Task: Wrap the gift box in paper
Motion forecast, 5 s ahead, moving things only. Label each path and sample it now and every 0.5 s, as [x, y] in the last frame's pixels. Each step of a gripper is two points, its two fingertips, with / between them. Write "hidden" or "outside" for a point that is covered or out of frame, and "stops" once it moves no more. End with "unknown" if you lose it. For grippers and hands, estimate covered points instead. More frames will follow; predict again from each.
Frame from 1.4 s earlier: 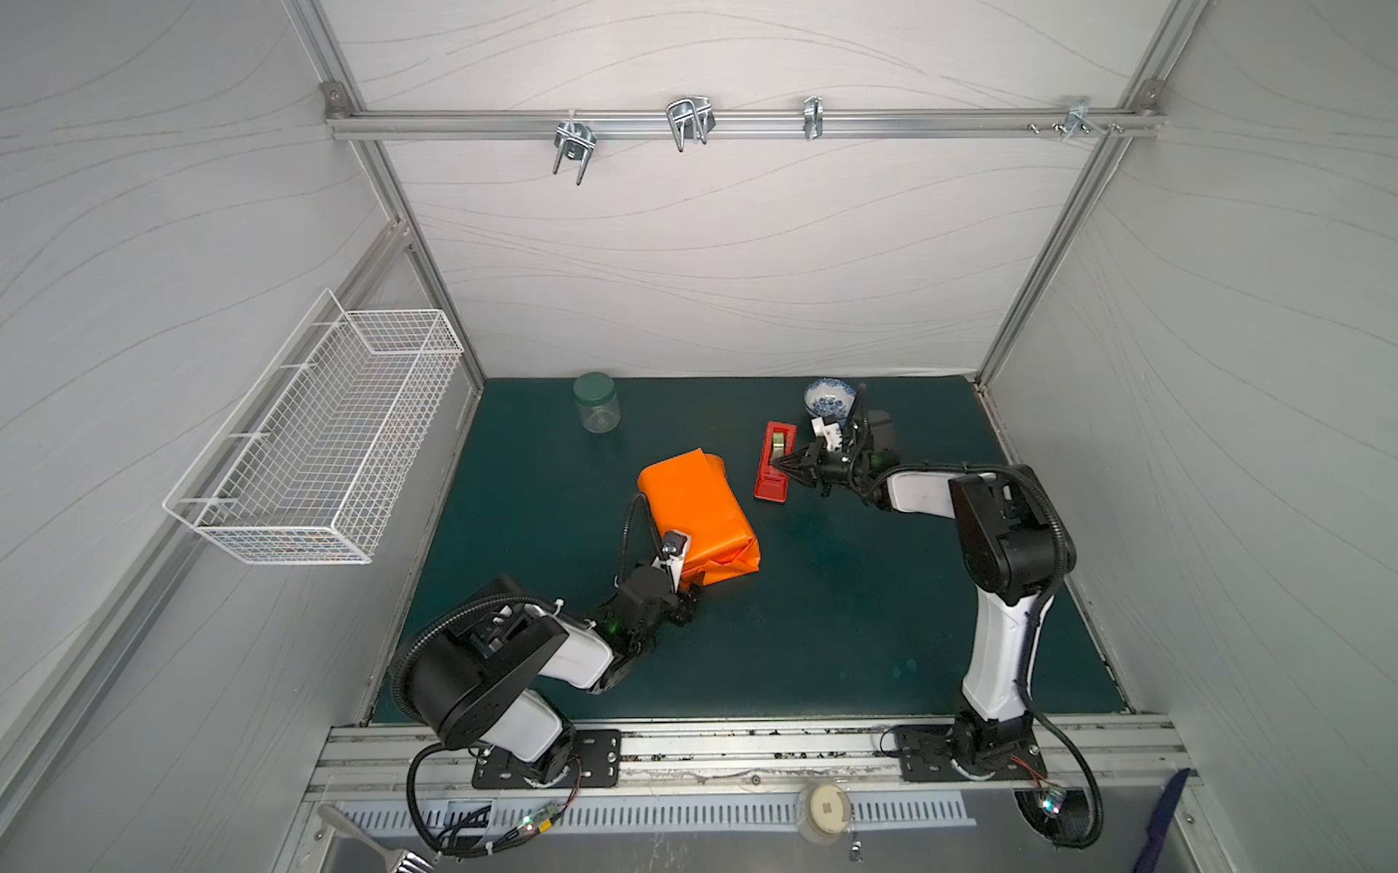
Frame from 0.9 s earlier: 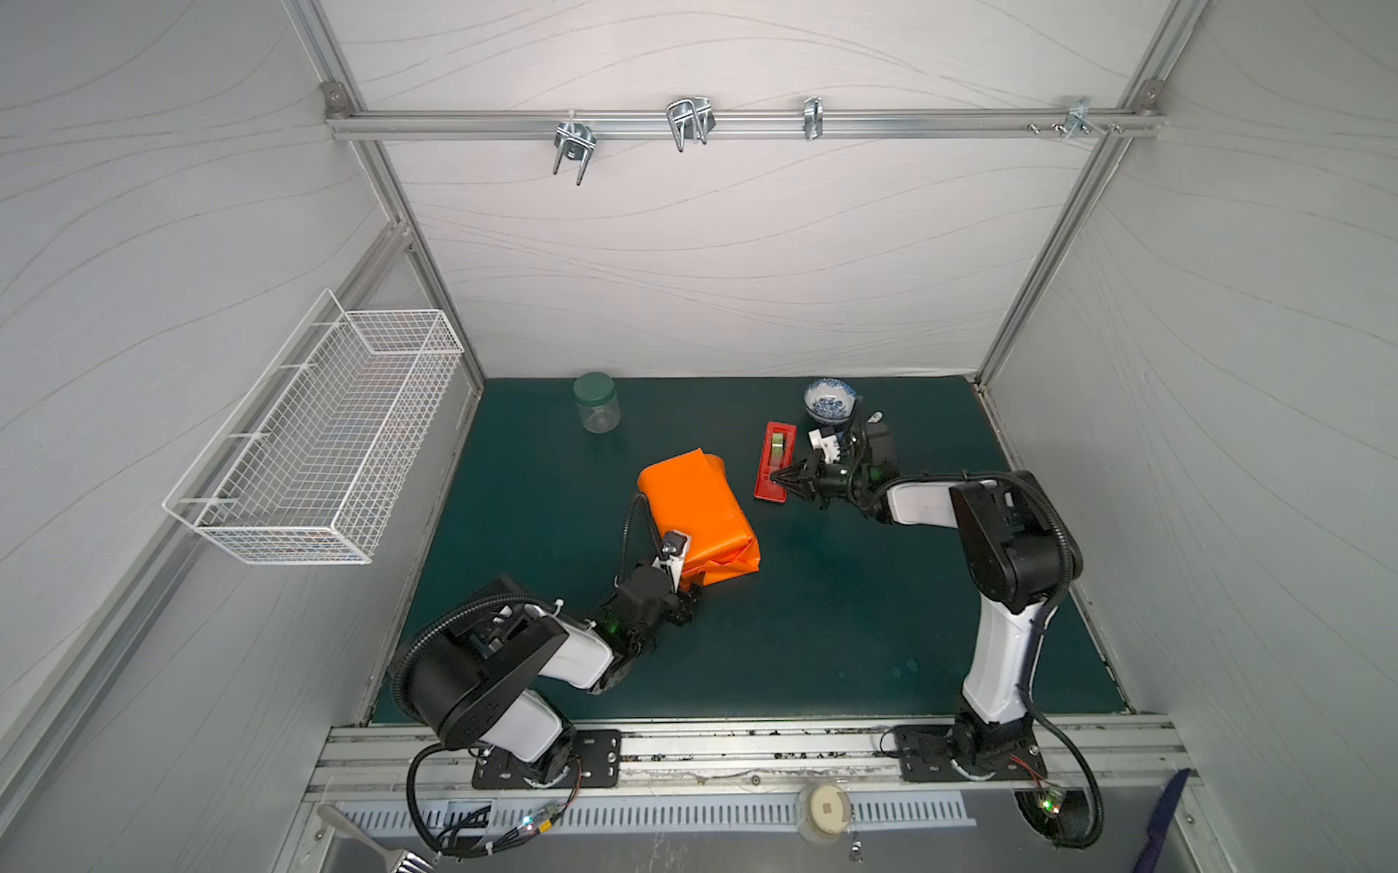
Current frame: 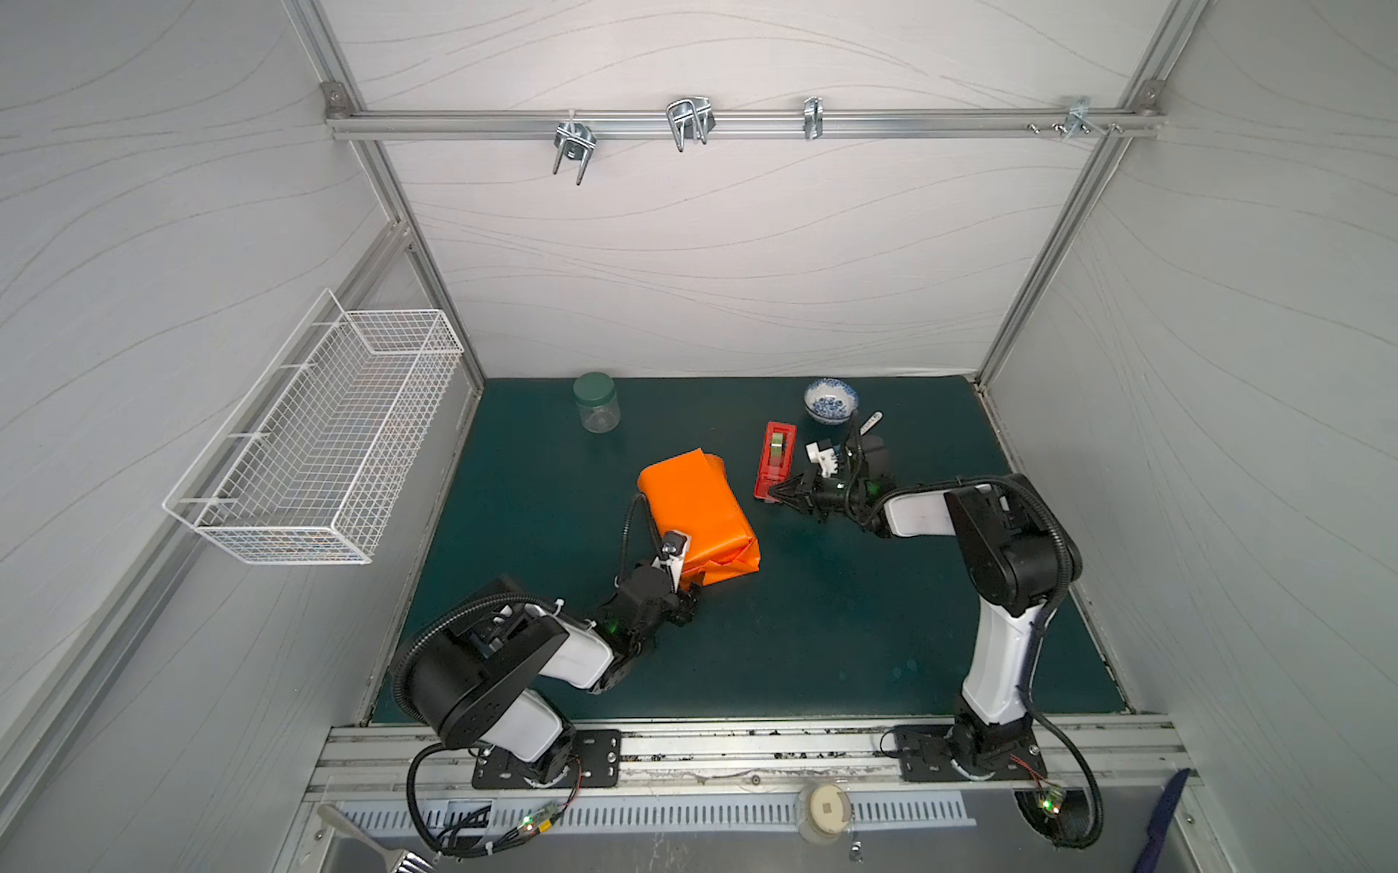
right gripper: [767, 491]/[769, 495] [774, 501]/[776, 505] [781, 510]/[783, 514] [789, 519]/[791, 524] [732, 585]/[734, 591] [716, 574]/[721, 581] [714, 572]/[719, 578] [713, 572]/[717, 578] [712, 568]/[716, 575] stops

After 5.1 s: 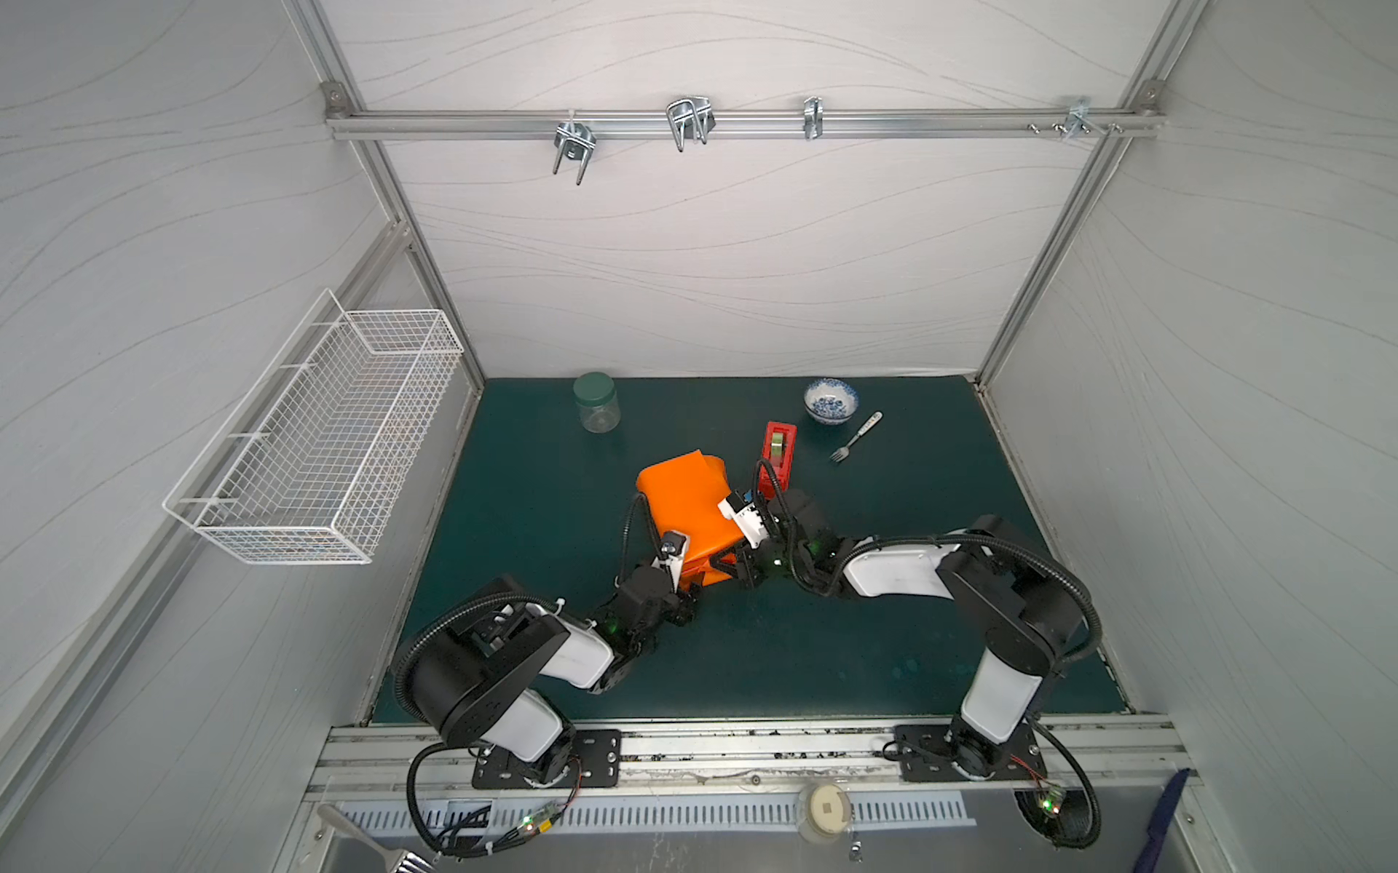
left gripper: [697, 581]/[703, 587] [696, 581]/[703, 587] [695, 581]/[702, 587] [695, 581]/[701, 587] [695, 581]/[701, 587] [695, 581]/[701, 587] [695, 581]/[701, 587] [695, 579]/[701, 586] [695, 578]/[701, 585] [696, 573]/[701, 581] [671, 524]/[673, 561]
right gripper: [708, 559]/[712, 565] [710, 559]/[714, 565] [712, 559]/[717, 565] [715, 560]/[720, 567] [722, 568]/[726, 575] [711, 568]/[715, 574] [717, 562]/[721, 569] [716, 558]/[720, 565] [713, 551]/[717, 558] [737, 550]/[741, 557] [734, 506]/[738, 513]

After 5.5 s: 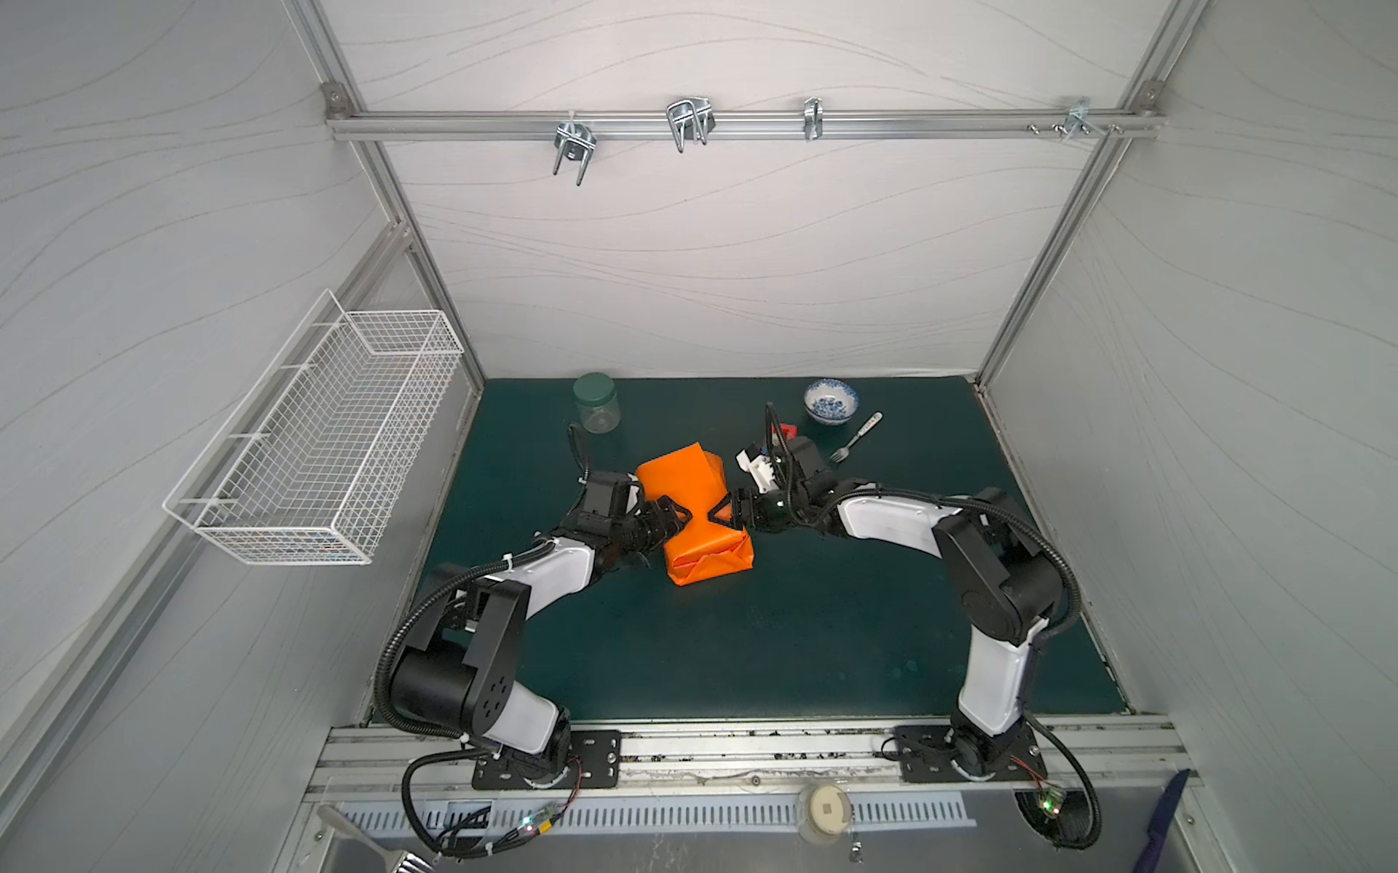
gift box wrapped in orange paper: [695, 515] [710, 545] [717, 553] [718, 542] [716, 527] [715, 512] [713, 521] stops
left gripper: [690, 513]/[682, 526] [686, 535]/[680, 545] [690, 519]/[683, 527] [700, 506]/[693, 513] [702, 486]/[695, 495] [698, 480]/[692, 487] [694, 496]/[688, 505] [693, 511]/[686, 523] stops
right gripper: [708, 515]/[714, 522] [741, 532]/[747, 539] [738, 520]/[745, 526] [727, 510]/[733, 516] [723, 498]/[729, 505] [721, 488]/[728, 497] [721, 503]/[727, 512] [723, 515]/[730, 524] [727, 515]/[733, 525] stops

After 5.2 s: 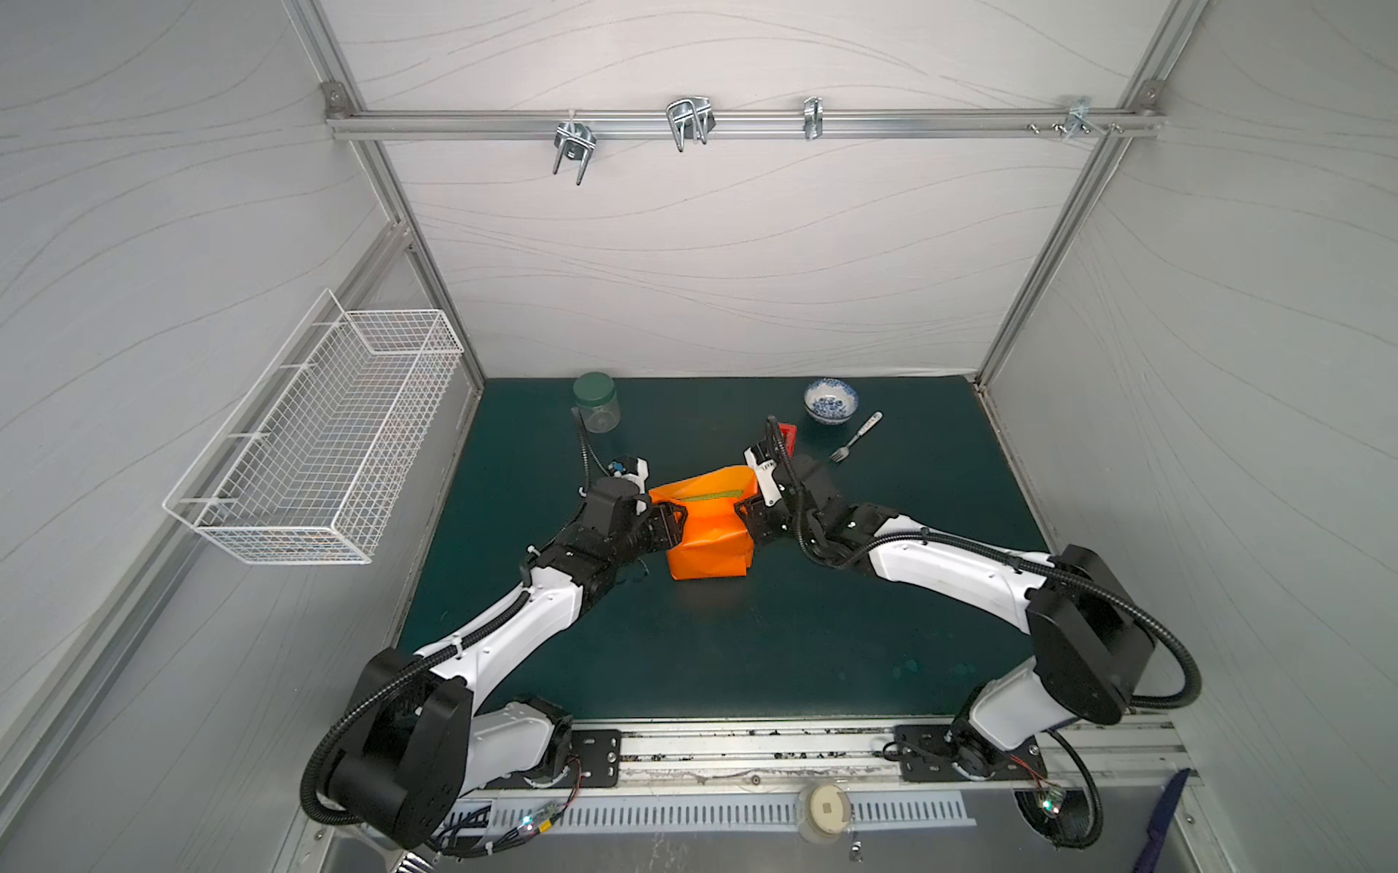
right gripper: [734, 506]/[743, 522] [736, 505]/[744, 522] [738, 503]/[746, 522] [740, 501]/[749, 523] [743, 500]/[751, 524] [743, 498]/[751, 524] [741, 492]/[750, 518] [741, 493]/[749, 517] [746, 490]/[753, 510] [752, 486]/[758, 500] [758, 482]/[762, 491]

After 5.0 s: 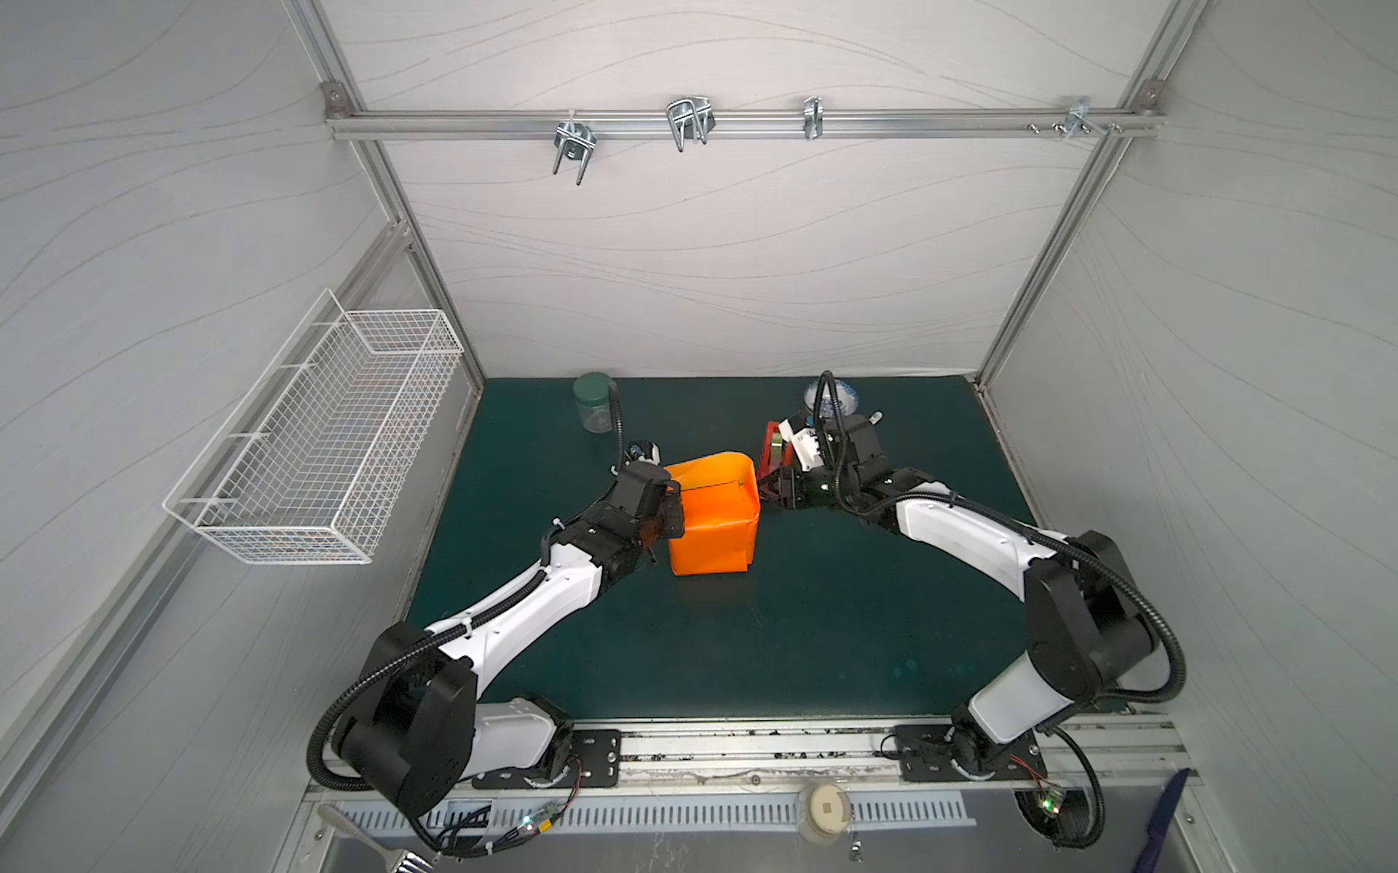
left gripper: [677, 485]/[682, 530] [677, 485]/[682, 530] [677, 485]/[682, 530] [680, 485]/[684, 530] [693, 485]/[697, 526] [707, 485]/[709, 523] [699, 485]/[702, 521] [666, 488]/[671, 519] [633, 490]/[639, 518] [633, 492]/[637, 515] [654, 494]/[653, 511]

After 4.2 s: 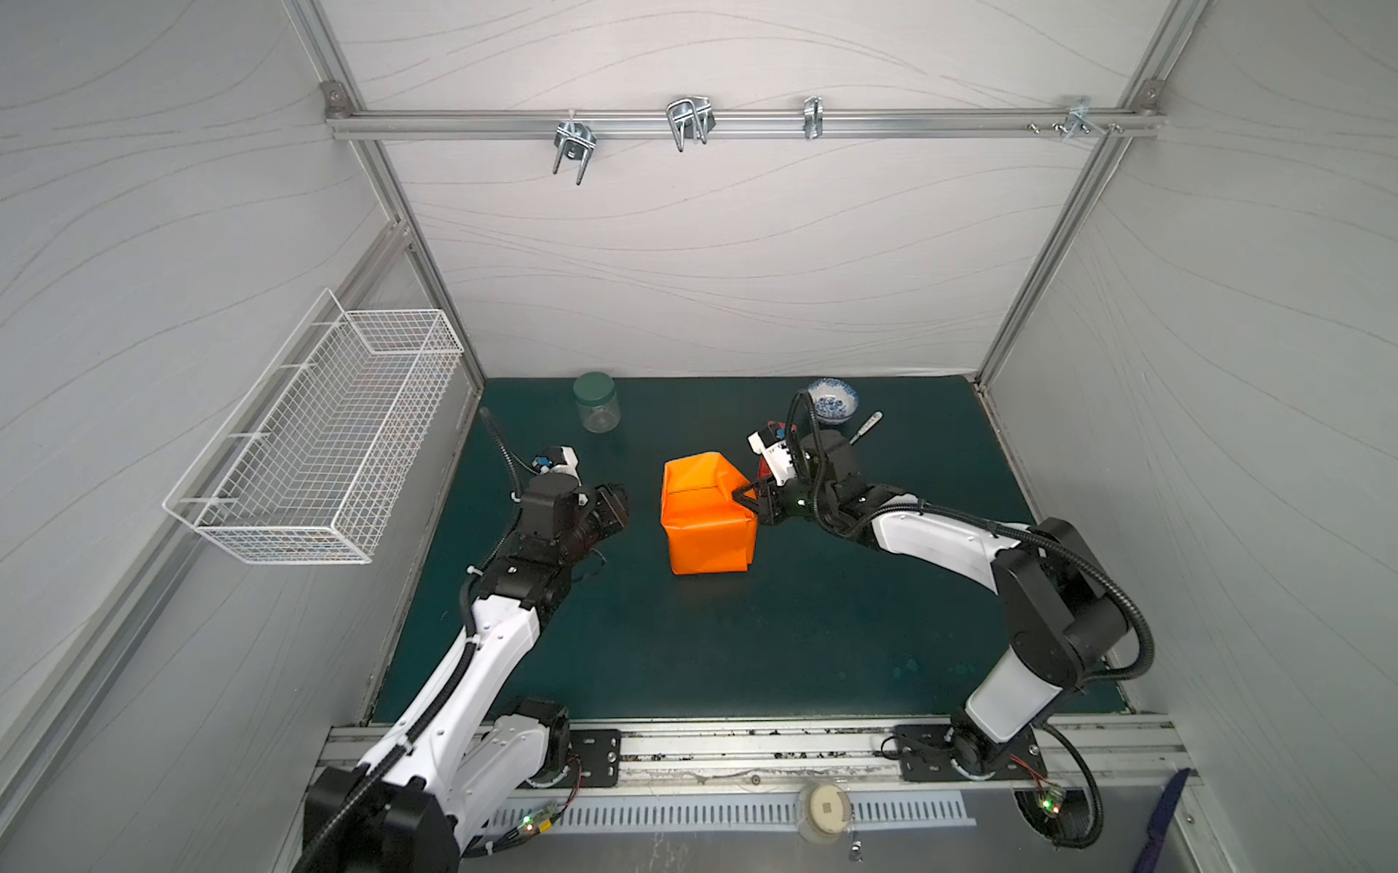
left gripper: [620, 491]/[627, 517] [641, 493]/[643, 514] [662, 495]/[660, 510] [672, 498]/[668, 512] [676, 503]/[670, 517] [679, 508]/[672, 523] [682, 505]/[675, 522] [685, 501]/[678, 520] stops

